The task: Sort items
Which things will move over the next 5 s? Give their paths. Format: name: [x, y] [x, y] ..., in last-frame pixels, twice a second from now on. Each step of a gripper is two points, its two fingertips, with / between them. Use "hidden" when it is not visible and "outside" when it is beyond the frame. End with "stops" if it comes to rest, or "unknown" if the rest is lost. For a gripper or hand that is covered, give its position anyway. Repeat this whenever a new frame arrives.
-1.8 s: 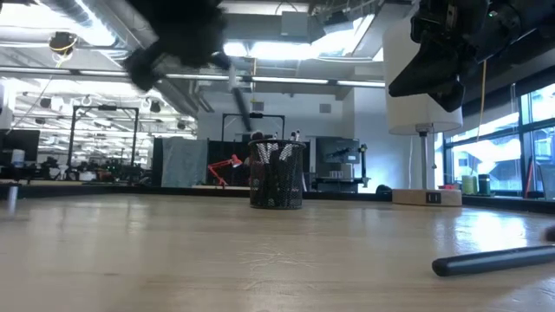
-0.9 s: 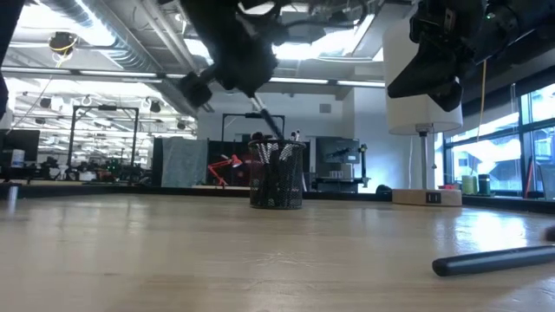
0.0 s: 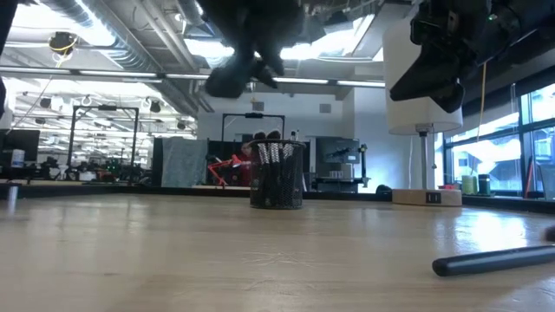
slim black makeup brush: [525, 257] [525, 257] [525, 257] [525, 257] [518, 257] [512, 257] [515, 259] [491, 252] [390, 97] [336, 98] [304, 103]
robot's left gripper: [281, 78]/[275, 88] [423, 111]/[435, 103] [545, 163]/outside [553, 229]/outside [537, 276]/outside outside outside outside [475, 96]/[476, 96] [360, 80]/[360, 80] [315, 89]/[315, 89]
robot's right gripper: [391, 92]/[392, 95] [421, 54]/[421, 58] [460, 99]/[461, 102] [459, 99]/[460, 101] [459, 98]/[460, 101] [459, 100]/[460, 102] [459, 100]/[460, 103] [459, 100]/[460, 102] [457, 100]/[458, 102] [453, 99]/[454, 102] [456, 107]/[456, 109]

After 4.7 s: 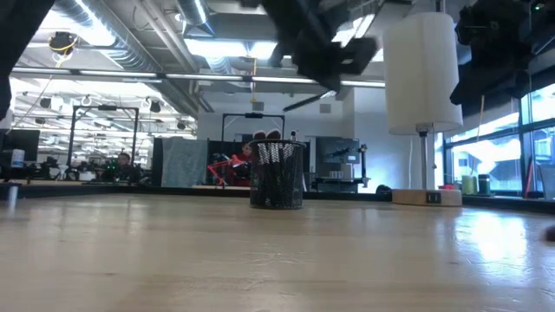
slim black makeup brush: [315, 99] [297, 106] [279, 113] [270, 134] [266, 163] stops
makeup brush with fluffy brown bristles: [553, 234] [553, 234] [553, 234] [553, 234] [553, 234] [553, 234] [553, 234] [553, 234] [553, 234] [539, 231] [412, 155]
robot's left gripper: [339, 88]/[339, 88] [307, 90]/[307, 90] [286, 103]/[286, 103] [279, 103]/[282, 103] [293, 103]/[301, 103] [379, 101]/[385, 101] [526, 167]/[540, 174] outside outside [522, 236]/[523, 236] [383, 134]/[383, 134]

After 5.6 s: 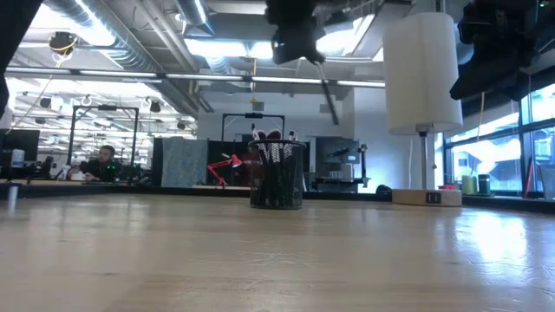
makeup brush with fluffy brown bristles: [324, 84] [291, 124] [270, 148] stops
robot's left gripper: [308, 57]/[308, 57] [268, 90]/[268, 90] [257, 117]/[257, 119] [304, 99]/[308, 102] [305, 85]/[307, 87] [313, 83]/[317, 84] [328, 126]/[331, 127] [335, 121]/[337, 122] [336, 121]/[339, 122] [337, 121]/[340, 122] [342, 125]/[344, 125]
robot's right gripper: [452, 93]/[453, 96] [452, 94]/[453, 96] [452, 93]/[453, 96] [438, 90]/[440, 92] [437, 91]/[438, 92] [436, 89]/[437, 90] [432, 91]/[433, 92] [424, 84]/[426, 85] [422, 81]/[424, 82] [423, 82]/[424, 83] [412, 77]/[412, 78]

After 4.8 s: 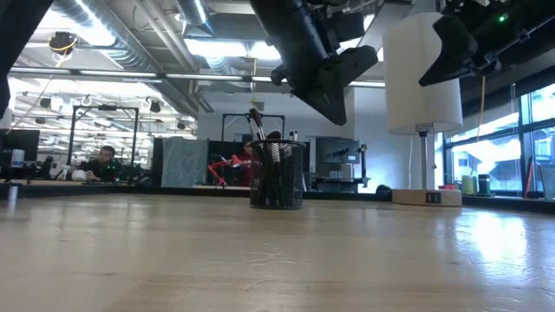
robot's left gripper: [339, 123]/[341, 124] [338, 118]/[340, 119] [281, 78]/[283, 78] [203, 37]/[203, 36] [176, 31]/[175, 29] [166, 11]/[164, 9] [166, 10]/[164, 8] [167, 12]/[165, 10] [166, 17]/[164, 14] [169, 24]/[167, 22] [170, 33]/[168, 32]
robot's right gripper: [422, 84]/[423, 85] [391, 84]/[391, 85] [340, 8]/[340, 9] outside outside outside outside [477, 3]/[475, 4] [470, 24]/[469, 25] [475, 26]/[473, 27] [481, 16]/[480, 17]

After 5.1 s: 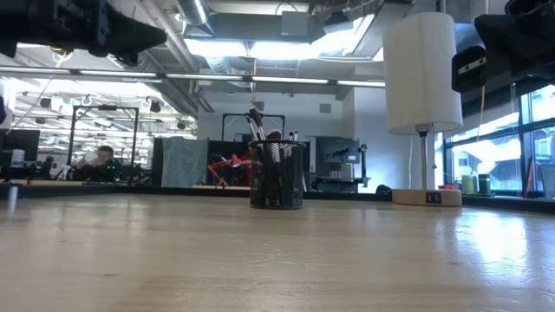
robot's left gripper: [168, 38]/[166, 36] [142, 24]/[141, 22] [131, 29]/[129, 27] [151, 63]/[150, 62] [148, 67]/[146, 66] [147, 74]/[146, 73] [149, 72]/[148, 71] [144, 68]/[142, 66] [145, 68]/[143, 66] [143, 68]/[141, 66] [140, 70]/[138, 68]
robot's right gripper: [481, 16]/[480, 17] [480, 24]/[478, 25] [464, 32]/[463, 33] [448, 63]/[447, 64] [448, 59]/[448, 59] [450, 41]/[449, 42] [467, 26]/[465, 27] [473, 16]/[472, 16] [465, 32]/[464, 33] [471, 33]/[469, 33] [452, 53]/[451, 54]

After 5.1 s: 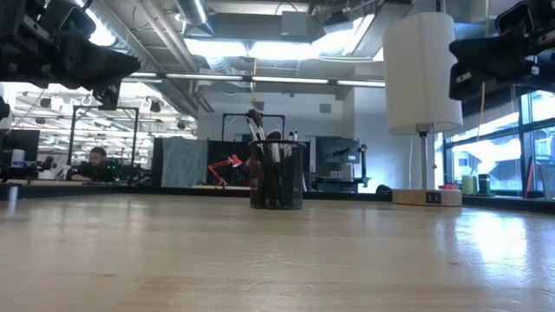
robot's right gripper: [451, 51]/[450, 51] [455, 55]/[454, 56] [450, 55]/[449, 55] [434, 57]/[434, 57] [425, 88]/[425, 88] stops

